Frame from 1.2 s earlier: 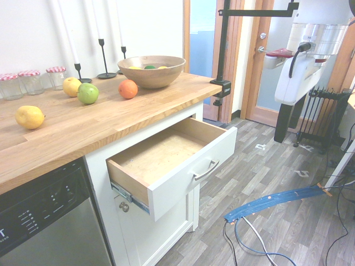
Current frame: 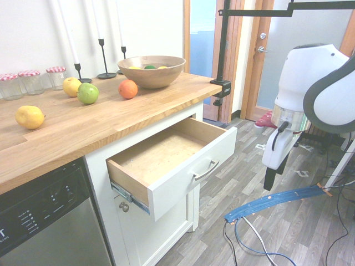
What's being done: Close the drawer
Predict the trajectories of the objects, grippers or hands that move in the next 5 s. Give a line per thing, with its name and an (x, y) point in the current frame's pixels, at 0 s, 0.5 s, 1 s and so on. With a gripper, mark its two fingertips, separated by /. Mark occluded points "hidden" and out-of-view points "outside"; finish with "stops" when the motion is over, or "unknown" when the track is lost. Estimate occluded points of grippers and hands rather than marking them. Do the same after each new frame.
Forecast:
white wooden drawer: (173, 163) (173, 163) (173, 163) (173, 163) (173, 163) (172, 163) (166, 160) (160, 156) (156, 154) (153, 152) (152, 151)
robot gripper: (267, 190)/(280, 173) (263, 194)/(273, 182) (258, 199)/(266, 190) (252, 202)/(257, 196) (236, 196)/(240, 193) (214, 187)/(217, 186) (196, 180)/(198, 179) (186, 172)/(188, 171) (177, 166)/(179, 165) (169, 161)/(171, 161) (184, 153)/(186, 152)

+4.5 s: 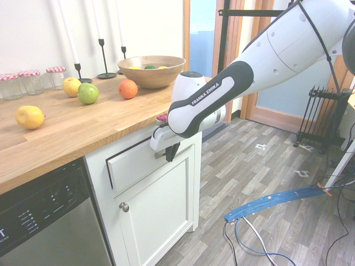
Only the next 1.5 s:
robot gripper: (169, 161)/(171, 161) (184, 153)/(186, 152) (199, 145)/(202, 144) (211, 139)/(214, 137)

